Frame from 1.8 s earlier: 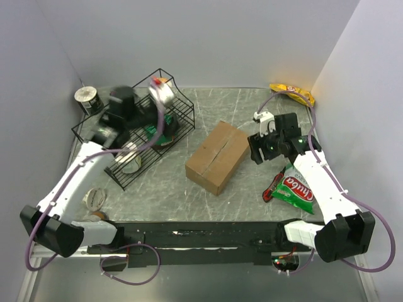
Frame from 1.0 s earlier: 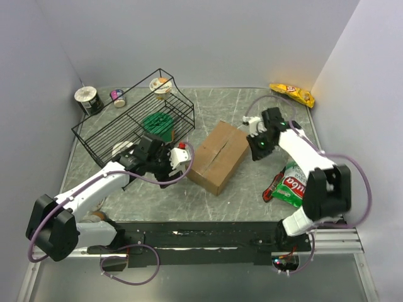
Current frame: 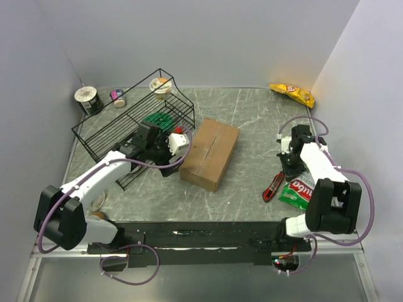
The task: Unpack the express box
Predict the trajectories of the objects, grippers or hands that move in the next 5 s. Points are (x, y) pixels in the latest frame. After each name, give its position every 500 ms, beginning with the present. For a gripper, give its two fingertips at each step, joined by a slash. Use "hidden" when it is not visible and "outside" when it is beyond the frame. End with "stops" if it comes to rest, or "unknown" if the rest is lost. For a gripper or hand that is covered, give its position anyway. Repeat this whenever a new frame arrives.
red utility knife: (275, 185) (275, 185) (274, 185) (274, 183) (274, 181) (274, 181) (270, 182) (271, 182) (271, 182) (261, 173) (244, 155)
left gripper: (167, 176)/(181, 164) (166, 175)/(182, 162) (165, 174)/(182, 160) (164, 172)/(181, 158) (163, 171)/(180, 156) (164, 170)/(181, 155) (164, 169)/(181, 154) (164, 169)/(182, 153) (164, 169)/(182, 153) (174, 161)/(188, 144) (194, 144)/(200, 126)
right gripper: (287, 179)/(295, 177) (279, 180)/(289, 179) (268, 179)/(282, 180) (269, 184)/(282, 181) (272, 189)/(283, 183) (271, 188)/(282, 182) (268, 186)/(277, 181) (270, 186)/(280, 181) (272, 193)/(282, 186) (266, 184)/(274, 178) (252, 161)/(258, 155)

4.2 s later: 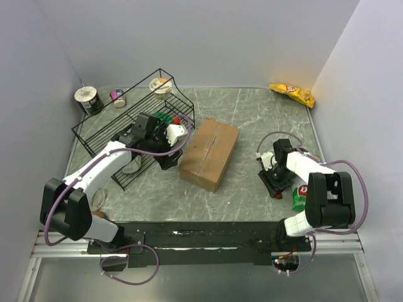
red utility knife: (271, 182) (253, 164) (235, 146) (221, 133) (219, 128) (213, 127) (210, 123) (211, 121) (215, 122) (215, 124) (215, 134)
left gripper: (164, 169)/(182, 154) (184, 153)/(194, 136) (203, 136)/(205, 118) (214, 129)/(212, 111) (216, 132)/(216, 119) (209, 133)/(208, 125) (203, 131)/(201, 126) (204, 130)/(202, 124) (206, 130)/(205, 124) (207, 130)/(208, 123) (203, 137)/(206, 124)
right gripper: (273, 196)/(283, 189) (259, 173)/(266, 167) (246, 150)/(250, 144) (236, 134)/(238, 128) (233, 129)/(235, 124) (234, 139)/(237, 123) (233, 146)/(239, 126) (228, 139)/(234, 123) (223, 131)/(228, 119) (223, 128)/(226, 120) (222, 136)/(225, 129)

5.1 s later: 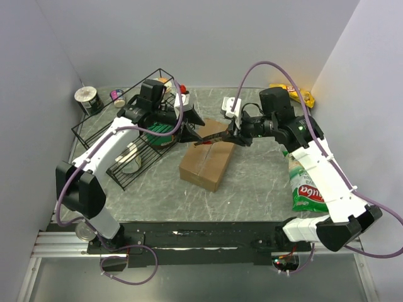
red utility knife: (215, 138) (215, 133) (215, 128) (214, 126) (210, 115) (211, 113) (213, 111) (213, 118) (213, 120) (218, 118) (230, 111)
left gripper: (201, 140)/(205, 124) (203, 138)/(204, 126) (204, 135)/(204, 129) (204, 135)/(203, 129) (202, 127)/(201, 120) (204, 127)/(202, 121) (203, 124)/(203, 117) (203, 130)/(203, 124) (204, 131)/(204, 125) (200, 139)/(200, 133) (188, 156)/(191, 151)
right gripper: (222, 139)/(225, 133) (221, 134)/(224, 128) (220, 129)/(222, 123) (220, 129)/(222, 122) (227, 128)/(232, 112) (215, 127)/(220, 112) (213, 125)/(220, 109) (210, 130)/(215, 113) (209, 128)/(213, 117) (215, 122)/(216, 116) (227, 115)/(227, 109)

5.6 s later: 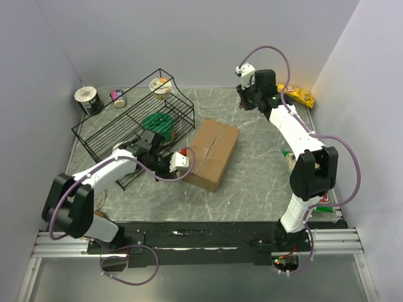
brown cardboard box: (210, 155) (208, 161) (207, 165) (207, 166) (213, 161) (227, 153) (230, 151) (227, 153) (221, 155) (218, 156) (218, 156)
red utility knife: (244, 102) (244, 125) (249, 138) (257, 130) (254, 118) (271, 123) (272, 135) (266, 133) (259, 124) (251, 118) (238, 115)
black wire rack: (137, 128) (137, 128) (137, 128) (137, 128) (137, 128) (137, 128) (137, 128) (137, 128) (137, 128) (136, 127) (131, 122)
white paper roll: (127, 157) (127, 157) (127, 157) (127, 157) (127, 157) (127, 157) (127, 157) (127, 157) (127, 157) (124, 155) (118, 149)
left gripper: (174, 178)/(179, 172) (172, 162)/(176, 157) (167, 153)/(172, 148) (165, 163)/(169, 158) (172, 165)/(176, 160) (186, 149)/(190, 144) (176, 155)/(184, 149) (174, 157)/(182, 151) (178, 155)/(185, 151) (181, 155)/(187, 152) (184, 157)/(188, 154)
right gripper: (243, 107)/(240, 101) (243, 130)/(239, 124) (250, 145)/(245, 138) (257, 136)/(253, 129) (255, 123)/(252, 117) (272, 128)/(268, 122) (272, 140)/(268, 134) (266, 138)/(262, 131) (260, 129)/(257, 122) (251, 122)/(249, 116) (238, 119)/(236, 113)

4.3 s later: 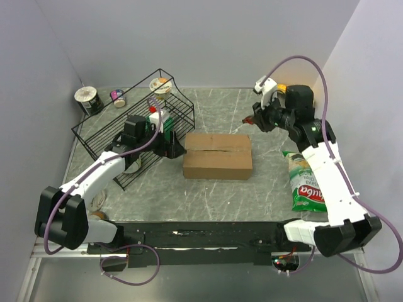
red utility knife: (255, 118) (242, 116) (230, 114) (216, 115) (203, 132) (201, 136) (198, 137) (198, 138) (199, 138) (201, 138) (206, 139)
black wire rack: (137, 128) (132, 123) (127, 118) (123, 114) stops
green tub: (159, 129) (154, 126) (149, 123) (145, 120) stops
white paper roll: (127, 157) (120, 151) (114, 146) (108, 141) stops
white and orange yogurt cup: (161, 87) (158, 85) (155, 83) stops
left gripper: (180, 155)/(186, 151) (183, 157)/(187, 153) (185, 158)/(189, 155) (188, 160)/(190, 157) stops
right gripper: (256, 123)/(253, 116) (243, 120)/(240, 114) (229, 118)/(228, 112) (216, 119)/(214, 113) (203, 135)/(200, 130) (201, 139)/(198, 134) (199, 140)/(196, 135) (199, 140)/(195, 136) (200, 141)/(196, 136) (203, 141)/(199, 137) (208, 141)/(204, 137)

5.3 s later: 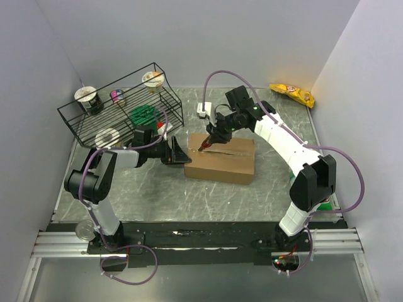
brown cardboard box: (220, 158) (225, 160) (230, 162) (233, 161) (235, 164) (237, 169) (234, 172) (224, 171) stops
red utility knife: (210, 140) (216, 139) (221, 139) (223, 138) (225, 139) (226, 142) (218, 143) (201, 145) (211, 150) (219, 154) (228, 158)
left gripper: (190, 162)/(192, 159) (191, 158)/(193, 155) (198, 150)/(200, 148) (206, 155)/(208, 153) (207, 155)/(209, 152) (203, 155)/(205, 152) (193, 154)/(195, 151) (179, 153)/(181, 151) (193, 158)/(195, 155) (197, 159)/(199, 157) (197, 159)/(199, 157)
right gripper: (211, 142)/(207, 138) (217, 142)/(213, 137) (222, 142)/(218, 137) (224, 141)/(219, 136) (227, 143)/(222, 138) (228, 146)/(222, 141) (221, 147)/(215, 144) (205, 148)/(199, 146) (211, 154)/(206, 149) (220, 159)/(214, 154) (228, 163)/(223, 158)

